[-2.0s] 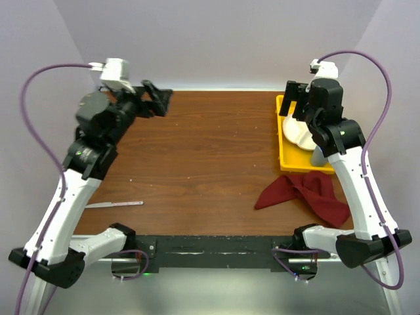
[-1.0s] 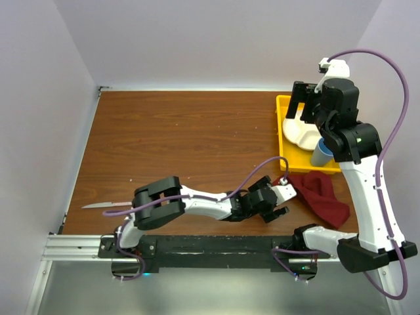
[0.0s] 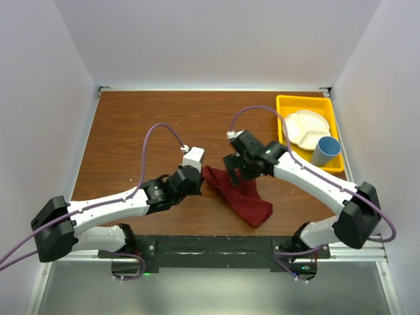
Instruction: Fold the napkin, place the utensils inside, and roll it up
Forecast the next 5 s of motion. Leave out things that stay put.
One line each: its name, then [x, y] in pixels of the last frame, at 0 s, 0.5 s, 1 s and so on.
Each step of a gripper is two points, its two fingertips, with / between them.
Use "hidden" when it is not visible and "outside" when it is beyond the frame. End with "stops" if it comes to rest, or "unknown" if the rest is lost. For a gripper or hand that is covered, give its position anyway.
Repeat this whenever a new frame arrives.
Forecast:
dark red cloth napkin: [241, 194] [239, 196] [232, 193] [203, 105] [207, 130] [216, 171] [211, 177] [207, 173] [208, 172] [210, 151] [203, 126]
robot's left gripper: [201, 179]/[201, 179] [190, 186]/[190, 186] [182, 177]/[182, 177] [130, 107]/[130, 107] [148, 106]/[154, 107] [193, 131]/[210, 143] [215, 132]/[224, 140] [205, 120]/[217, 131] [214, 122]/[222, 128] [198, 136]/[198, 136] [153, 101]/[153, 101]
robot's right gripper: [234, 181]/[255, 172] [213, 193]/[223, 185] [220, 187]/[220, 187] [275, 61]/[275, 61] [257, 78]/[257, 78] [226, 143]/[226, 143] [221, 122]/[221, 122] [221, 117]/[221, 117] [220, 119]/[220, 119] [234, 87]/[234, 87] [277, 106]/[277, 106]

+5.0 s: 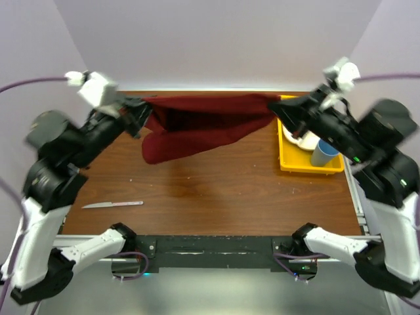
dark red cloth napkin: [201, 123] [224, 161] [203, 175] [203, 172] [203, 171] [203, 171] [203, 171] [203, 171] [201, 169] stops
robot's left gripper: [158, 96]/[158, 96] [163, 105]/[163, 105] [175, 116]/[185, 121] [161, 108]/[172, 111] [164, 149]/[172, 152] [172, 148]/[179, 151] [172, 148]/[178, 150] [173, 151]/[175, 151] [165, 136]/[165, 136] [129, 117]/[145, 116] [160, 158]/[170, 157]
robot's right gripper: [271, 100]/[271, 100] [283, 107]/[283, 107] [241, 100]/[244, 100] [233, 117]/[250, 115] [222, 169]/[232, 167] [225, 168]/[234, 166] [226, 174]/[236, 172] [227, 174]/[236, 172] [237, 180]/[240, 180] [230, 163]/[240, 162] [233, 144]/[237, 143]

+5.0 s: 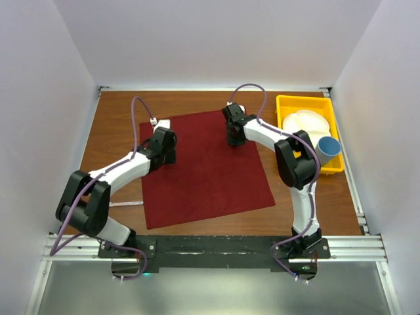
dark red cloth napkin: [200, 168] [211, 164] [215, 160] [215, 160] [215, 160] [215, 160] [214, 161] [223, 152] [229, 144] [233, 140] [234, 138]
robot's left gripper: [160, 157]/[171, 157] [168, 149]/[178, 149] [129, 124]/[148, 118] [91, 141]/[110, 129] [101, 143]/[119, 132] [97, 143]/[115, 132] [95, 144]/[113, 133] [115, 135]/[133, 128] [140, 127]/[158, 122] [148, 124]/[165, 120] [151, 125]/[169, 121]
robot's right gripper: [233, 144]/[236, 144] [244, 138]/[248, 138] [198, 167]/[215, 158] [166, 222]/[173, 211] [155, 220]/[161, 209] [157, 217]/[160, 212] [158, 212]/[158, 212] [199, 145]/[199, 145] [231, 116]/[231, 116] [247, 105]/[247, 105] [251, 102]/[251, 102]

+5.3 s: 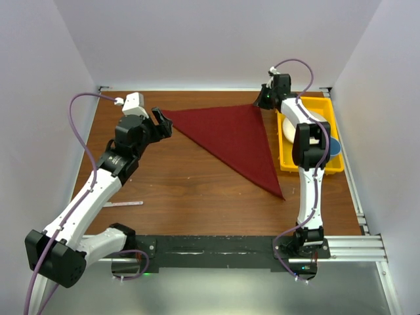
robot's left gripper: [153, 125]/[170, 121] [154, 125]/[171, 122] [154, 125]/[171, 122] [155, 125]/[172, 122] [163, 123]/[178, 119] [175, 110]/[177, 110] [172, 110]/[173, 110] [169, 114]/[171, 113] [164, 108]/[166, 108] [165, 102]/[165, 102] [164, 110]/[164, 110]
robot's right gripper: [255, 104]/[255, 104] [257, 107]/[257, 107] [257, 107]/[257, 107] [257, 102]/[257, 102] [256, 96]/[267, 99] [241, 135]/[252, 135] [271, 171]/[279, 173] [280, 184]/[284, 186] [276, 189]/[278, 191] [277, 187]/[281, 189] [280, 193]/[282, 195]

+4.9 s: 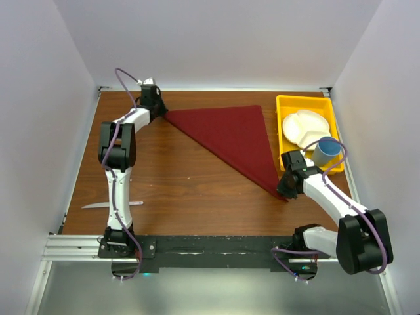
dark red cloth napkin: [235, 139] [234, 140] [235, 140] [236, 140] [235, 140] [234, 140] [232, 140] [230, 140] [228, 140] [224, 140] [223, 140]
robot's left gripper: [165, 109]/[165, 109] [162, 105]/[163, 105] [168, 116]/[168, 116] [189, 116]/[189, 116] [208, 135]/[208, 135] [196, 137]/[196, 137] [180, 132]/[180, 132] [176, 128]/[176, 128] [169, 115]/[169, 115] [155, 120]/[158, 119] [108, 102]/[123, 95]
robot's right gripper: [280, 193]/[282, 194] [281, 188]/[283, 189] [281, 197]/[282, 198] [240, 153]/[246, 154] [220, 153]/[220, 153] [223, 159]/[224, 159] [236, 166]/[237, 166] [243, 176]/[244, 176] [260, 188]/[262, 188] [259, 194]/[267, 196] [188, 191]/[201, 179]

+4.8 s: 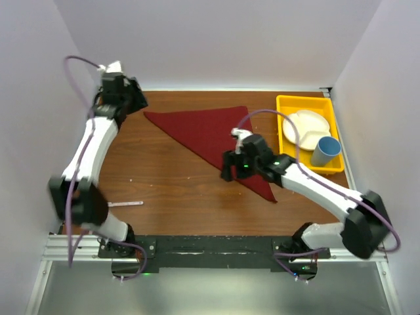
table knife: [113, 205] [113, 205] [112, 204] [111, 204] [111, 204] [111, 204] [111, 203] [112, 204] [150, 180] [187, 155] [201, 149]
robot's left gripper: [134, 104]/[145, 100] [83, 123]/[100, 114] [101, 134]/[116, 126] [103, 132]/[118, 124] [108, 176]/[121, 156] [126, 212]/[128, 193] [127, 213]/[125, 199] [127, 213]/[125, 204] [130, 205]/[130, 205] [199, 156]/[199, 156] [214, 157]/[214, 157]
robot's right gripper: [221, 176]/[236, 172] [147, 210]/[153, 191] [136, 219]/[140, 199] [134, 215]/[137, 199] [177, 178]/[188, 167] [189, 171]/[202, 157] [206, 170]/[220, 154] [210, 170]/[224, 154] [216, 166]/[231, 150] [227, 161]/[246, 147] [236, 158]/[256, 144]

